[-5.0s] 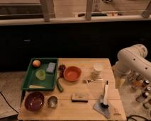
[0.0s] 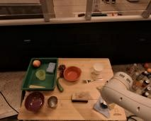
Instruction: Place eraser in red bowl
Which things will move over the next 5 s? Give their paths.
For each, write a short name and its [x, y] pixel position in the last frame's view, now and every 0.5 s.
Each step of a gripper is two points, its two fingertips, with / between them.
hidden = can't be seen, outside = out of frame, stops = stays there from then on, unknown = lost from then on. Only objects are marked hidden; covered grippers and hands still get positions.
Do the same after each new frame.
robot's right gripper: [111, 108]/[98, 89] [107, 108]/[94, 90] [103, 107]/[89, 90] [100, 107]/[86, 91] [96, 106]/[82, 92] [95, 106]/[80, 92] [94, 104]/[80, 90] [92, 103]/[78, 90] [93, 101]/[78, 89] [91, 102]/[77, 90] [90, 98]/[79, 89]

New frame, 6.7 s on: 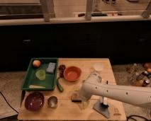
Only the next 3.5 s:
wooden-topped black eraser: [80, 98] [80, 98] [80, 98] [82, 99] [84, 97] [85, 94] [86, 89] [87, 87]
robot's right gripper: [84, 108]/[75, 92] [84, 110]/[77, 93] [82, 106]/[78, 96] [81, 101]/[80, 99] [84, 97]/[83, 96] [85, 92]/[85, 91] [86, 88]/[86, 87] [86, 85]/[85, 84]

